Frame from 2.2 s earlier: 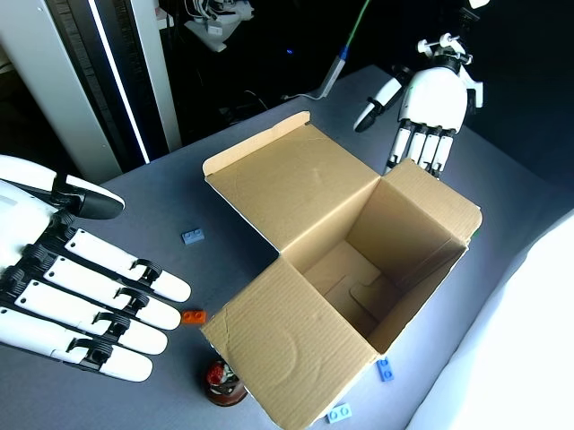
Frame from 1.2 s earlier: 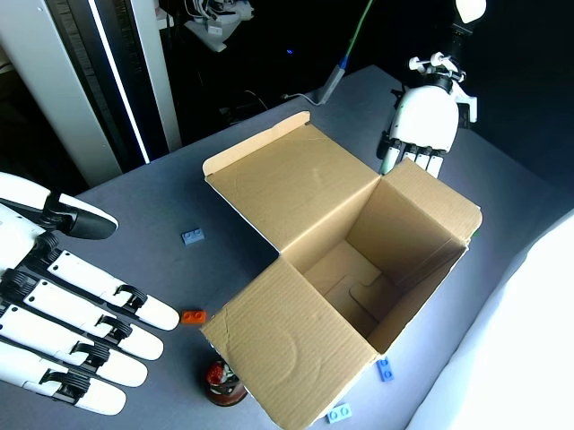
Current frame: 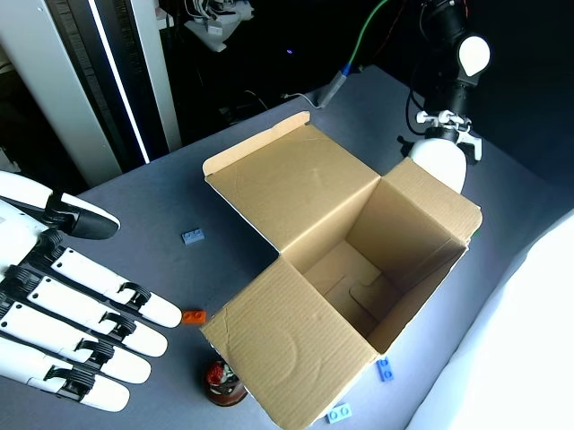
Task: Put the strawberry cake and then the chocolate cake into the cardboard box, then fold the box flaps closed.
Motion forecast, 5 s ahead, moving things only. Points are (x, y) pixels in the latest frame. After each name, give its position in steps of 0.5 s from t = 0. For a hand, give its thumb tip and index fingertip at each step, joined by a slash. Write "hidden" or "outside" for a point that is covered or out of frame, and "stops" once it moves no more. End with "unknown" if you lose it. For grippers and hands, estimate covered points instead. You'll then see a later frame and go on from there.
strawberry cake: hidden hidden hidden hidden hidden hidden hidden hidden (504, 143) hidden (395, 204)
left robot hand: (118, 226)/(180, 319) (121, 223)/(181, 318) (121, 224)/(181, 321) (119, 230)/(178, 328) (120, 231)/(179, 327) (122, 230)/(179, 327) (122, 230)/(179, 326) (122, 230)/(179, 326) (122, 229)/(179, 325) (123, 227)/(182, 325) (123, 238)/(177, 346)
right robot hand: (400, 199)/(404, 222) (402, 205)/(405, 225) (404, 207)/(406, 226) (404, 209)/(404, 225) (404, 203)/(404, 219) (415, 178)/(414, 192) (434, 171)/(438, 185) (453, 163)/(461, 177) (472, 156)/(484, 170) (446, 167)/(447, 189) (392, 184)/(375, 214)

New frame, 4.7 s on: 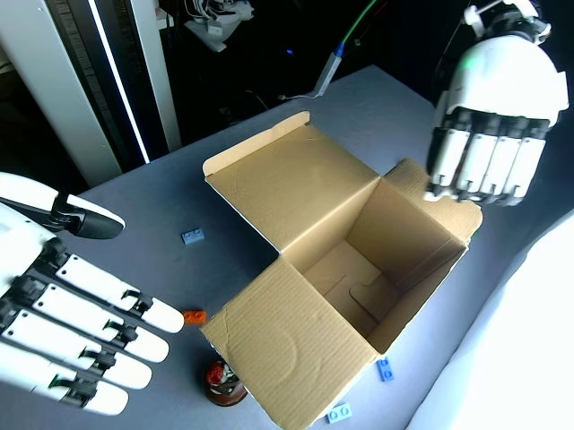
strawberry cake: hidden (395, 204) (384, 239) (378, 275) (384, 284) stops
chocolate cake: (226, 383) (226, 383) (226, 383) (226, 383) (226, 383) (226, 383) (227, 381) (228, 381) (221, 376) (212, 368) (164, 406)
left robot hand: (124, 226)/(183, 324) (123, 245)/(173, 360) (127, 262)/(178, 380) (167, 301)/(207, 428) (181, 322)/(238, 428) (177, 349)/(248, 428) (198, 345)/(265, 420) (208, 347)/(275, 417) (206, 350)/(261, 408) (203, 349)/(240, 394) (157, 386)/(197, 428)
right robot hand: (436, 172)/(432, 196) (363, 192)/(337, 227) (354, 218)/(321, 251) (348, 216)/(332, 298) (368, 193)/(403, 296) (404, 170)/(450, 254) (419, 143)/(467, 216) (422, 127)/(465, 191) (406, 126)/(440, 179) (384, 132)/(408, 170) (376, 134)/(393, 176)

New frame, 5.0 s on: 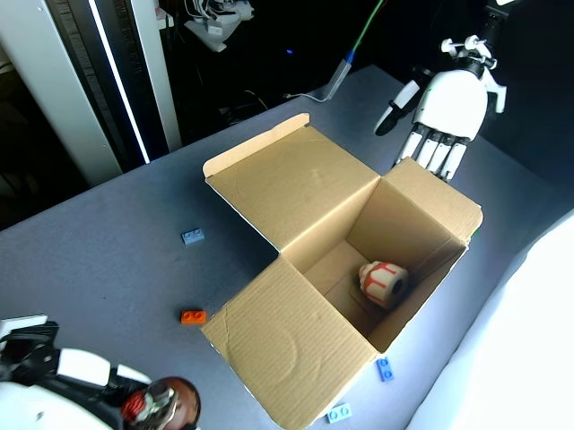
chocolate cake: (164, 406) (219, 379) hidden hidden hidden hidden hidden hidden hidden (318, 285) (318, 285)
left robot hand: (157, 386)/(197, 428) (201, 366)/(265, 399) (275, 281)/(350, 314) (314, 247)/(380, 248) (336, 240)/(388, 218) (334, 246)/(400, 238) (333, 193)/(437, 244) (309, 199)/(414, 282) (230, 272)/(301, 375) (175, 316)/(223, 426) (171, 312)/(217, 402)
right robot hand: (376, 134)/(393, 176) (368, 134)/(380, 177) (367, 134)/(379, 179) (365, 138)/(379, 181) (361, 142)/(378, 182) (359, 145)/(377, 182) (362, 145)/(383, 180) (374, 142)/(413, 170) (372, 137)/(410, 188) (361, 136)/(393, 202) (340, 142)/(365, 210)

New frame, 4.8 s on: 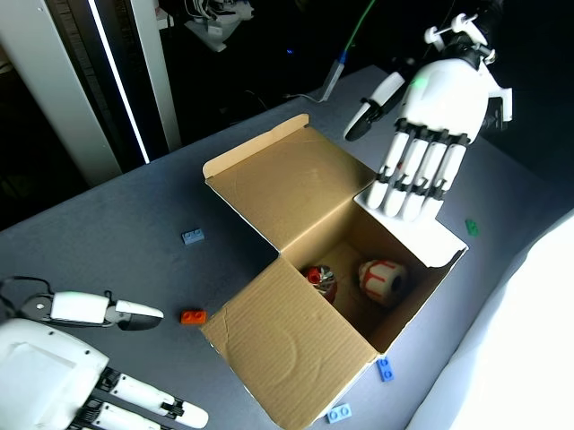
cardboard box: (334, 267) (333, 268) (332, 268) (337, 255) (342, 246) (345, 253) (343, 249) (342, 246) (341, 241) (340, 236) (345, 238)
left robot hand: (163, 316)/(207, 420) (182, 305)/(232, 374) (216, 295)/(274, 376) (244, 247)/(316, 310) (269, 211)/(352, 260) (284, 221)/(361, 273) (272, 228)/(347, 299) (193, 275)/(245, 407) (170, 284)/(217, 425) (161, 283)/(208, 422) (154, 282)/(201, 419)
right robot hand: (346, 139)/(372, 207) (332, 147)/(355, 215) (330, 147)/(354, 217) (364, 142)/(400, 210) (393, 138)/(436, 204) (394, 137)/(429, 199) (368, 130)/(386, 186) (332, 110)/(341, 162) (311, 102)/(322, 150) (294, 97)/(310, 141) (286, 96)/(306, 141)

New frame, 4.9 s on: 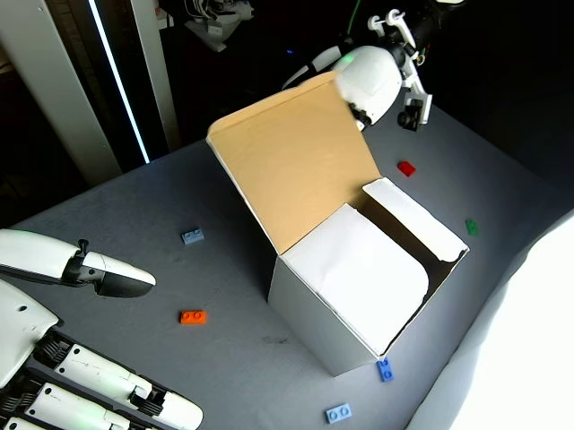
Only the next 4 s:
cardboard box: (340, 232) (363, 261) (369, 274) stops
left robot hand: (154, 283)/(201, 419) (156, 279)/(202, 417) (158, 274)/(204, 412) (158, 273)/(198, 404) (156, 275)/(184, 396) (155, 277)/(171, 387) (151, 285)/(159, 373) (147, 296)/(148, 359) (144, 305)/(138, 347)
right robot hand: (281, 93)/(300, 134) (307, 108)/(329, 169) (329, 142)/(357, 211) (349, 159)/(382, 227) (368, 157)/(405, 222) (388, 155)/(428, 216) (389, 143)/(421, 191) (386, 130)/(406, 160) (383, 119)/(395, 136)

